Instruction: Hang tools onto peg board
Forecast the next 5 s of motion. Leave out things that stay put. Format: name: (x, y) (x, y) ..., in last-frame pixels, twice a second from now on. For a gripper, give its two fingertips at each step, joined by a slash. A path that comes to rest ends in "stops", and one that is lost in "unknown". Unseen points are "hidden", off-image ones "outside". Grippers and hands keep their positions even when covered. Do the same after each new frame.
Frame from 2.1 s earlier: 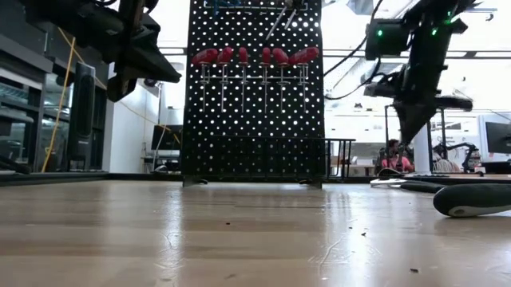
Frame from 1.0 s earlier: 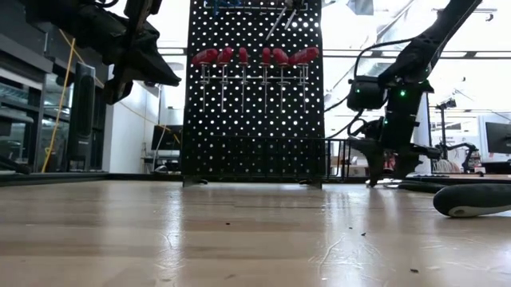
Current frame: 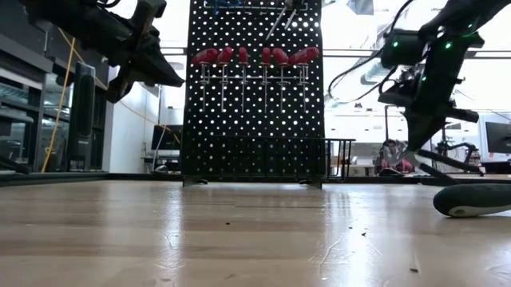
groove-joint pliers with black handles: (425, 163) (403, 126) (374, 84) (332, 114) (276, 120) (265, 134) (253, 147) (246, 155) stops
pliers with black and white handles: (484, 200) (484, 200) (484, 200) (484, 200) (484, 200) (484, 200) (484, 200) (484, 200) (484, 200) (481, 199) (467, 193)
black pegboard: (254, 89) (254, 89) (254, 89) (254, 89) (239, 93) (236, 94) stops
robot's left gripper: (183, 86)/(183, 86) (182, 89)/(182, 89) (179, 92)/(179, 92) (171, 49)/(171, 49) (149, 34)/(149, 34) (147, 37)/(147, 37) (132, 61)/(132, 61) (123, 62)/(123, 62) (123, 73)/(123, 73) (131, 70)/(131, 70) (177, 72)/(177, 72)
robot's right gripper: (411, 151)/(411, 151) (407, 101)/(407, 101) (369, 64)/(369, 64) (324, 100)/(324, 100) (273, 109)/(273, 109) (249, 104)/(254, 102) (295, 70)/(295, 82) (465, 88)/(504, 104) outside outside (472, 210)/outside

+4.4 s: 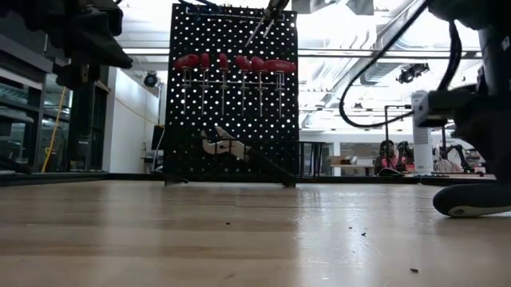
pliers with black and white handles: (484, 200) (470, 194) (457, 188) (418, 142) (363, 70) (315, 13) (297, 12) (289, 4) (293, 1) hidden (251, 2)
robot's left gripper: (130, 66)/(130, 66) (163, 72)/(163, 72) (219, 13)/(219, 13) outside (148, 16)/(148, 16) (159, 24)/(159, 24) outside outside outside outside outside
robot's right gripper: outside (489, 213)/outside (444, 205)/(458, 204) (460, 174)/(460, 174) (335, 34)/(336, 36) (307, 12)/(309, 14) (292, 9)/(294, 11) outside outside outside outside

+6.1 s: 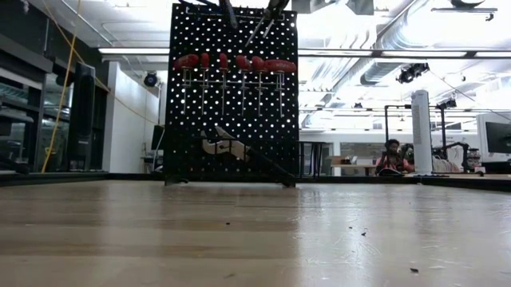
pliers with black and white handles: (227, 4) (232, 7) (238, 9) (227, 5) (240, 41) (263, 91) (261, 119) (258, 144) (262, 156) (264, 166) (264, 166)
robot's left gripper: outside outside outside outside (252, 10)/(253, 7) (289, 70)/(289, 72) (277, 114)/(277, 115) (278, 113)/(282, 120) (264, 73)/(270, 59) (211, 65)/(222, 27) (210, 46)/(211, 4)

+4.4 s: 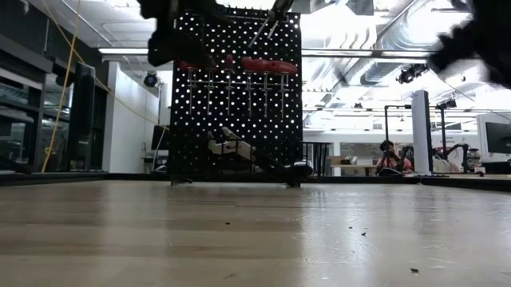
robot's left gripper: (216, 67)/(228, 29) (210, 48)/(210, 6) (216, 55)/(223, 18) (226, 24)/outside outside outside outside outside outside outside outside
robot's right gripper: outside outside outside outside (325, 59)/(335, 67) outside outside outside outside outside outside

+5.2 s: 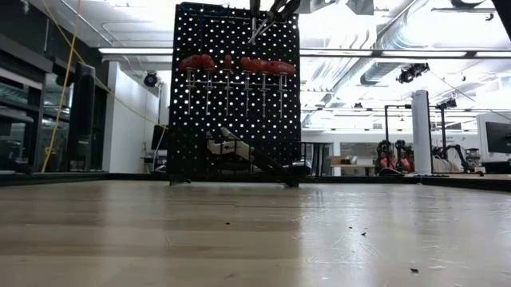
robot's left gripper: outside outside outside (144, 4)/(144, 4) (141, 36)/(141, 36) (141, 40)/(141, 40) (143, 47)/(143, 47) (143, 54)/(143, 54) (143, 58)/(143, 57) (143, 60)/(143, 60) (137, 75)/(136, 75)
robot's right gripper: outside outside outside outside outside (333, 41)/(333, 41) (372, 80)/(372, 80) (397, 160)/(397, 160) (399, 115)/(399, 115) (403, 66)/(403, 66) (404, 70)/(404, 70)

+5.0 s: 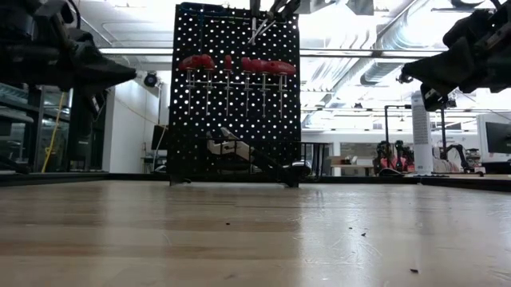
robot's left gripper: (137, 75)/(136, 75) (131, 58)/(131, 58) stops

